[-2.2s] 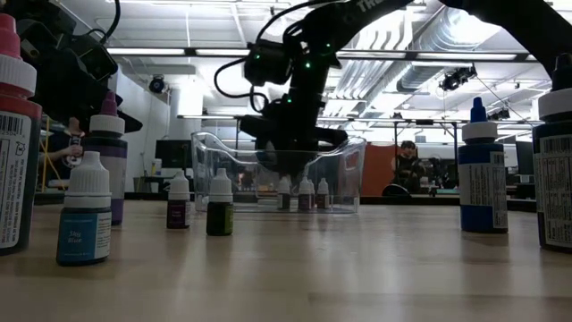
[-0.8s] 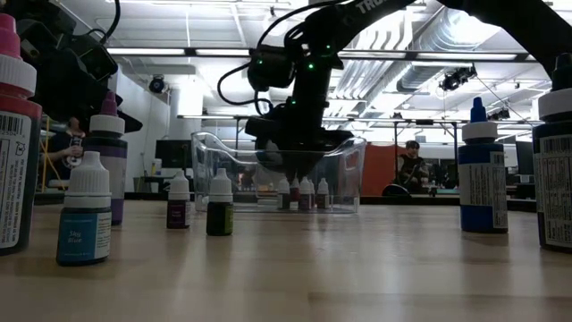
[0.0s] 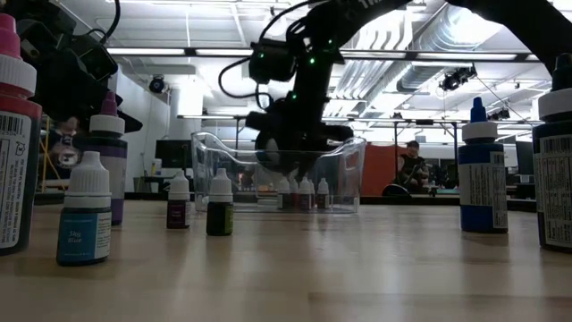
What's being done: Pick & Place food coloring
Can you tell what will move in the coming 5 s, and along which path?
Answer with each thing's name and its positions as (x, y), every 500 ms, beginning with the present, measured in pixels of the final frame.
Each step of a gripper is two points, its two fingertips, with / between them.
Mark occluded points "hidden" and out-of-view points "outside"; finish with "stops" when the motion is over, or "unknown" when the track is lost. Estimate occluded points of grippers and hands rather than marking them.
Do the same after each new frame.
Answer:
robot's right gripper: (286, 177)/(299, 178) (287, 129)/(298, 131) (299, 71)/(305, 75) (330, 27)/(331, 35) (356, 19)/(349, 36) (310, 78)/(295, 93) (244, 137)/(239, 146) (234, 176)/(233, 180) (226, 170)/(228, 175) (221, 165)/(225, 171) (220, 182)/(223, 184)

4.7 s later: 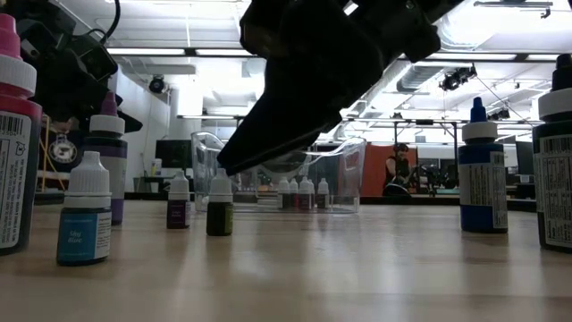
small green food coloring bottle: (220, 203) (220, 203) (220, 203) (220, 203) (219, 180) (220, 123) (224, 82) (247, 109) (266, 151) (261, 170) (264, 181)
robot's right gripper: (219, 163)/(223, 169) (212, 185)/(216, 187) (214, 193)/(217, 195) (213, 191)/(215, 192) (213, 190)/(214, 191) (207, 138)/(208, 140) (222, 60)/(225, 63) (244, 99)/(247, 100) (261, 148)/(265, 149) (257, 163)/(262, 164) (260, 177)/(264, 178)

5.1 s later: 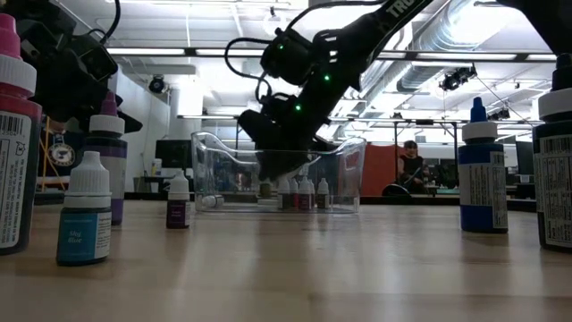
small purple food coloring bottle: (179, 199) (179, 199) (179, 199) (179, 199) (179, 199) (179, 199) (179, 199) (179, 199) (179, 199) (179, 184) (180, 145)
robot's right gripper: (260, 178)/(265, 179) (259, 179)/(264, 179) (254, 176)/(265, 179) (243, 148)/(255, 150) (218, 85)/(230, 90) (182, 105)/(199, 113) (164, 164)/(185, 171) (156, 189)/(187, 193) (156, 191)/(181, 193) (167, 195)/(179, 196) (168, 166)/(177, 168)

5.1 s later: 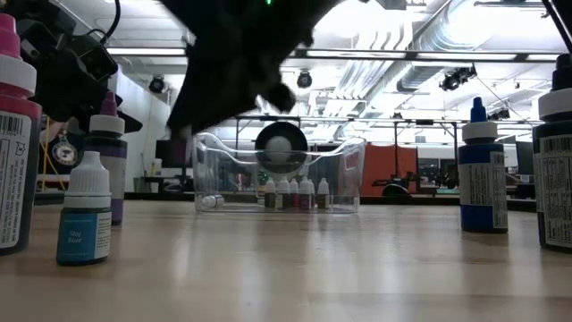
small purple food coloring bottle: (180, 137) (243, 110) (254, 165) (252, 171) (249, 178) (247, 192) stops
robot's right gripper: (173, 132)/(182, 135) (236, 109)/(242, 110) (244, 152)/(250, 153) (242, 170)/(249, 171) (239, 179)/(248, 180) (237, 179)/(248, 181) (234, 141)/(250, 144) (226, 59)/(233, 72) (222, 44)/(220, 67) (134, 91)/(152, 118) (83, 142)/(118, 164)

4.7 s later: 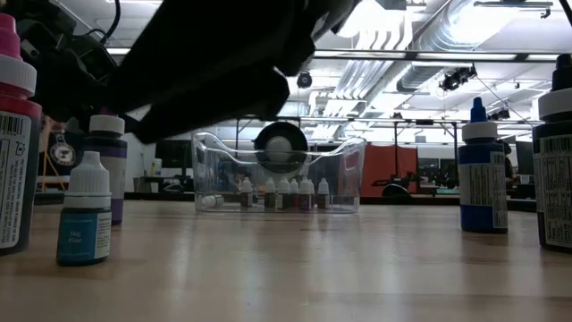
small sky blue food coloring bottle: (86, 210) (86, 210) (86, 210) (86, 210) (85, 210) (85, 210) (83, 210) (75, 210) (69, 210) (72, 209) (91, 207)
robot's right gripper: (113, 106)/(139, 134) (65, 154)/(105, 175) (66, 155)/(104, 175) (67, 164)/(98, 179) (70, 176)/(94, 187) (68, 176)/(91, 187) (68, 176)/(91, 188) (69, 186)/(92, 195) (75, 187)/(84, 191) (81, 188)/(89, 191) (96, 194)/(102, 195)

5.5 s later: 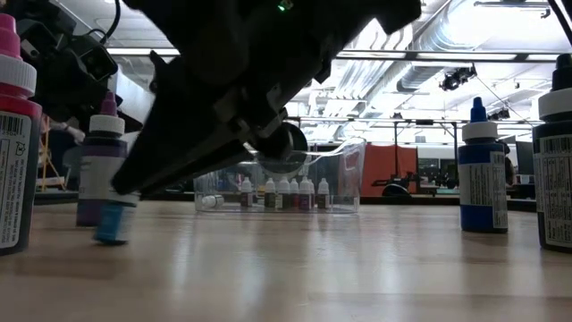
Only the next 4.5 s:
small sky blue food coloring bottle: (120, 204) (165, 152) (186, 107) (211, 83) (247, 112) (251, 144) (257, 170) (260, 180) (261, 184) (261, 187)
robot's right gripper: (136, 199)/(143, 200) (168, 142)/(172, 143) (185, 98)/(189, 99) (210, 77)/(213, 78) (245, 107)/(248, 107) (252, 133)/(255, 134) (252, 163)/(255, 164) (262, 173)/(266, 173) (257, 178)/(261, 178) (260, 182)/(264, 183)

